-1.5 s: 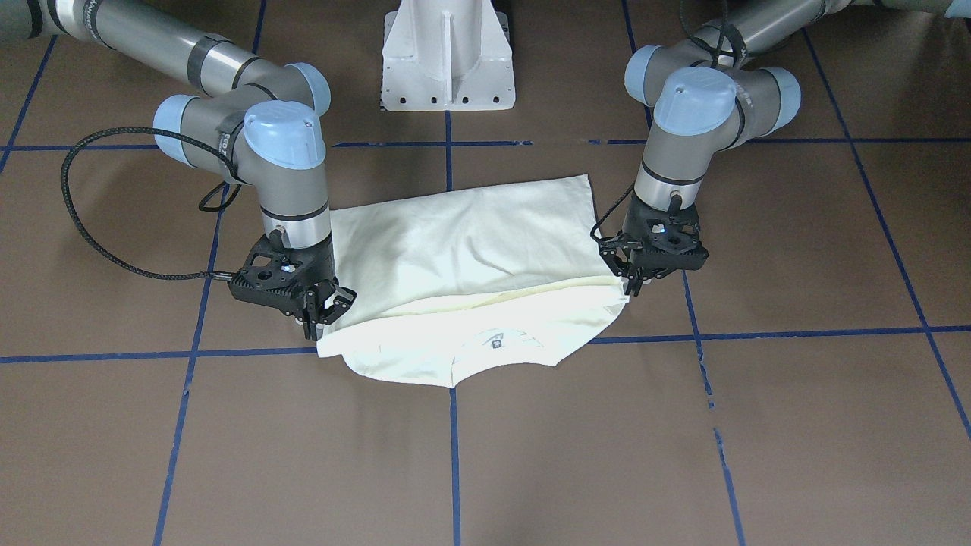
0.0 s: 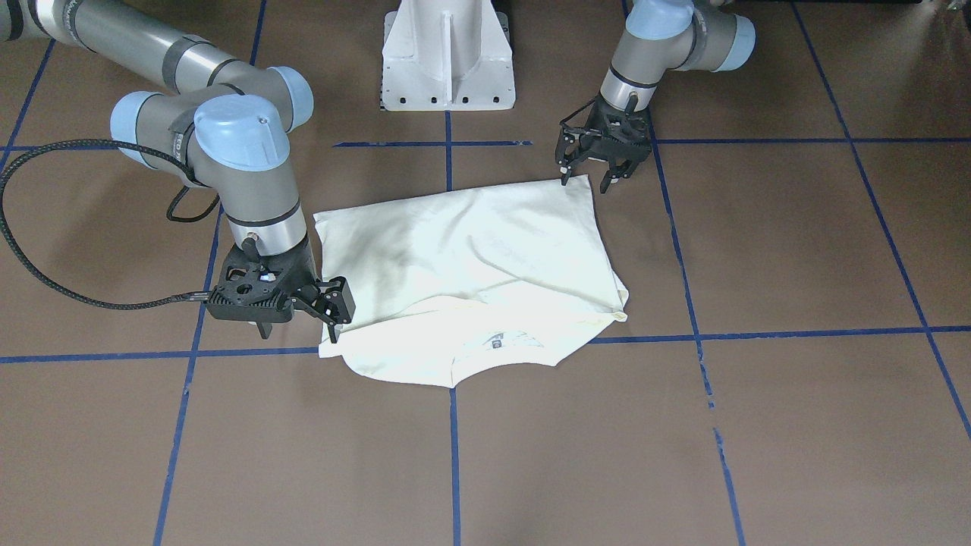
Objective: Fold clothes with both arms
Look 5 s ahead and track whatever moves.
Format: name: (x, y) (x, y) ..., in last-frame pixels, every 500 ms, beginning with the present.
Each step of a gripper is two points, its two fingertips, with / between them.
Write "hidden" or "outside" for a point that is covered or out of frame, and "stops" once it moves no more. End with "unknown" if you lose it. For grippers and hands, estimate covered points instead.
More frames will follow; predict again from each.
white T-shirt: (472, 279) (472, 280) (472, 282) (484, 300) (508, 334) (531, 367) (537, 373) (542, 378) stops
robot's left gripper: (603, 191)/(563, 183) (588, 184)/(563, 179) (578, 184)/(577, 183) (605, 211)/(604, 210) (675, 311)/(674, 311) (680, 448)/(678, 448) (677, 492)/(674, 491) (745, 479)/(683, 459) (754, 467)/(689, 444) stops
robot's right gripper: (334, 340)/(272, 336) (332, 339)/(270, 335) (333, 338)/(270, 334) (333, 338)/(270, 334) (333, 338)/(270, 334) (335, 338)/(273, 334) (348, 332)/(286, 329) (407, 336)/(352, 330) (434, 352)/(396, 346) (432, 352)/(400, 347) (432, 348)/(403, 344)

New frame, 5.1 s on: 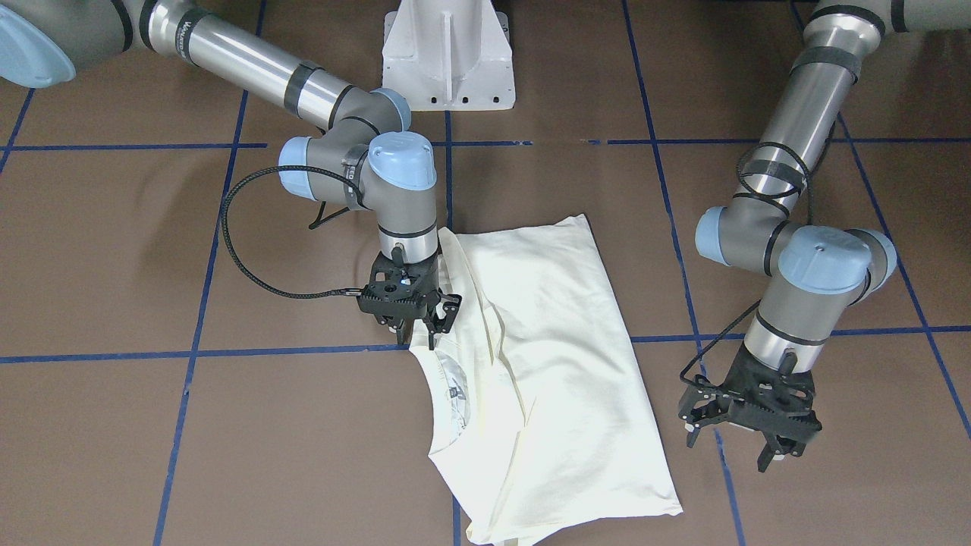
white T-shirt: (543, 379) (519, 371) (495, 364) (475, 357) (468, 355) (462, 353) (458, 352) (458, 352) (458, 352) (454, 349) (448, 346)
robot's right gripper: (432, 347)/(404, 343) (421, 344)/(418, 344) (405, 328)/(403, 328) (355, 296)/(354, 296) (375, 280)/(347, 280) (415, 236)/(361, 244) (423, 207)/(382, 217) (406, 207)/(382, 214) (394, 213)/(393, 214) (380, 212)/(378, 213) (364, 204)/(355, 204)

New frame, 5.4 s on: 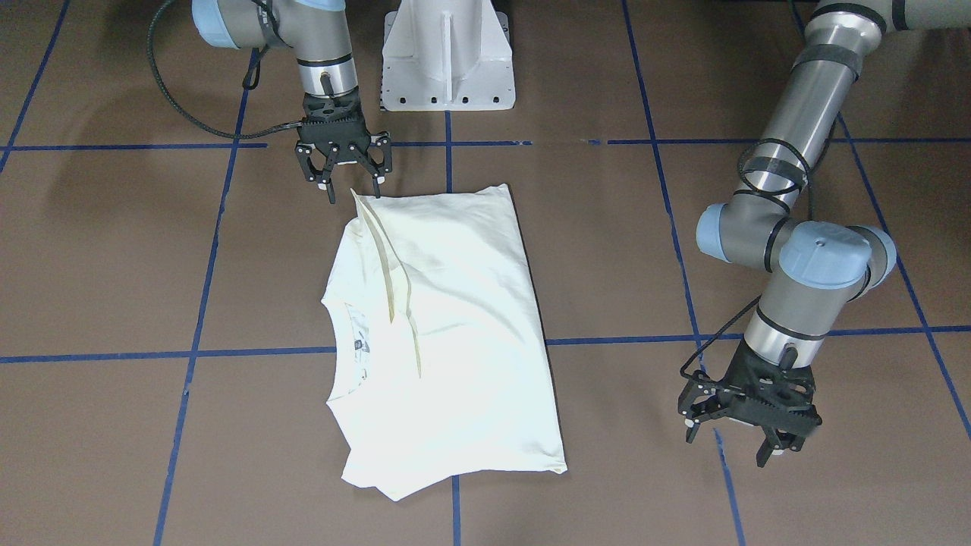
robot's left gripper: (756, 462)/(691, 439) (756, 462)/(691, 439) (755, 460)/(690, 438) (755, 458)/(691, 436) (755, 458)/(691, 435) (755, 458)/(691, 436) (754, 457)/(690, 435) (752, 457)/(689, 435) (753, 456)/(690, 434) (751, 456)/(687, 434) (718, 428)/(656, 405)
robot's right gripper: (376, 198)/(339, 203) (400, 223)/(345, 231) (420, 287)/(370, 290) (405, 309)/(382, 309) (409, 313)/(392, 314) (401, 316)/(401, 316) (384, 324)/(384, 324) (351, 328)/(351, 328) (342, 331)/(337, 331) (371, 334)/(316, 336) (392, 321)/(333, 329)

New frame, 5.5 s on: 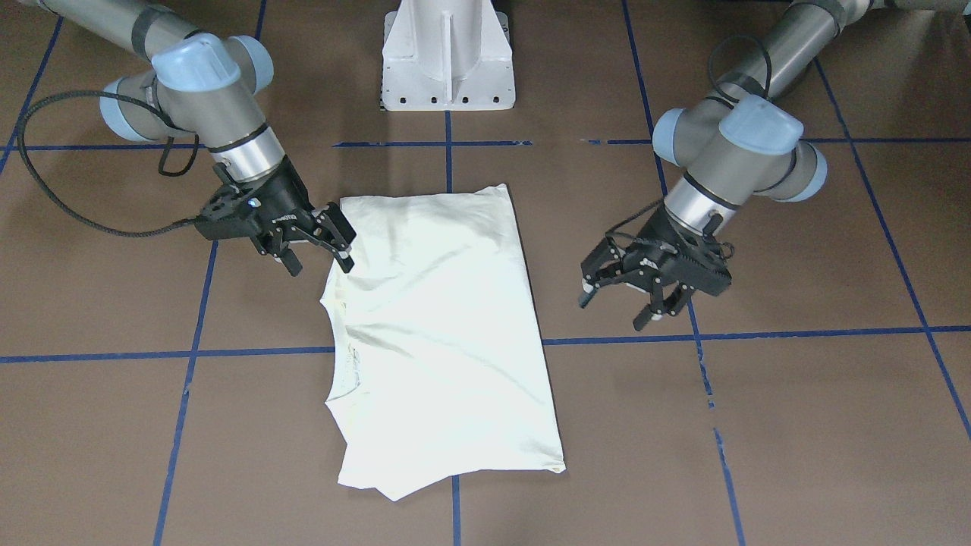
robot's left gripper: (633, 326)/(582, 304) (570, 233)/(530, 219) (530, 198)/(502, 195) (517, 192)/(491, 190) (512, 190)/(485, 188) (506, 187)/(481, 185) (502, 190)/(484, 188) (498, 190)/(488, 190) (493, 190)/(492, 189) stops
robot's right gripper: (348, 269)/(300, 272) (326, 235)/(287, 233) (322, 236)/(283, 233) (320, 237)/(282, 234) (320, 237)/(282, 234) (319, 238)/(281, 235) (318, 238)/(280, 235) (319, 238)/(281, 235) (333, 234)/(298, 231) (365, 230)/(335, 223) (373, 231)/(339, 221)

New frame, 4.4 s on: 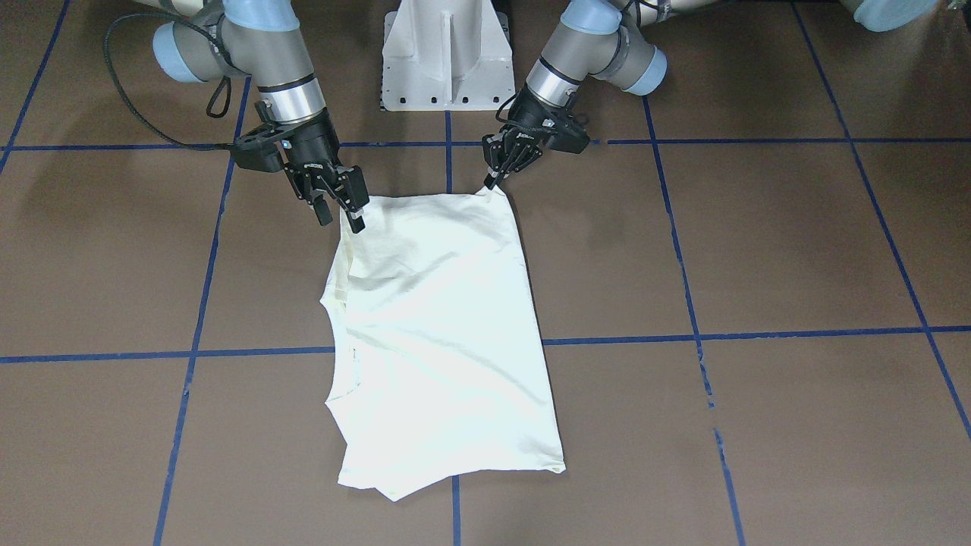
white T-shirt: (443, 343) (443, 343) (443, 343) (443, 343) (443, 343) (443, 343) (443, 343) (443, 327) (445, 286) (446, 244) (452, 230)
robot's left gripper: (490, 188)/(489, 188) (487, 188)/(487, 188) (487, 187)/(487, 187) (487, 186)/(486, 186) (487, 186)/(486, 186) (487, 186)/(486, 186) (486, 186)/(486, 186) (486, 185)/(485, 185) (483, 164)/(482, 164) (488, 97)/(487, 97) (493, 76)/(492, 76)
robot's right gripper: (359, 232)/(329, 225) (373, 229)/(340, 219) (368, 239)/(333, 229) (363, 245)/(330, 234) (362, 246)/(332, 237) (367, 247)/(340, 239) (370, 251)/(345, 243) (359, 249)/(358, 249) (361, 238)/(360, 238) (340, 186)/(339, 186) (360, 170)/(359, 170)

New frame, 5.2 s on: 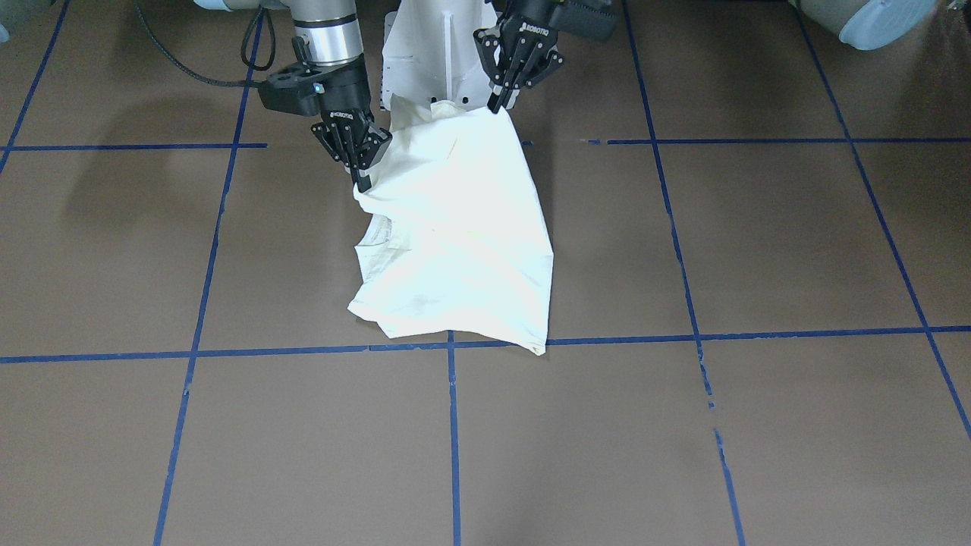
white T-shirt: (457, 231) (454, 251) (452, 270) (452, 271) (452, 271) (452, 271) (452, 271) (452, 271) (453, 270) (456, 266) (458, 263)
robot's left gripper: (496, 113)/(495, 113) (501, 217)/(500, 217) (513, 300)/(512, 300) (523, 323)/(521, 324) (548, 311)/(504, 306) (555, 293)/(507, 261) (544, 292)/(512, 249) (537, 281)/(512, 236) (525, 264)/(504, 219) (532, 243)/(517, 197) (532, 216)/(520, 168)
robot's right gripper: (365, 191)/(364, 191) (370, 244)/(369, 243) (365, 289)/(364, 289) (361, 303)/(358, 301) (375, 304)/(344, 292) (382, 276)/(329, 266) (361, 268)/(305, 261) (355, 269)/(299, 262) stops

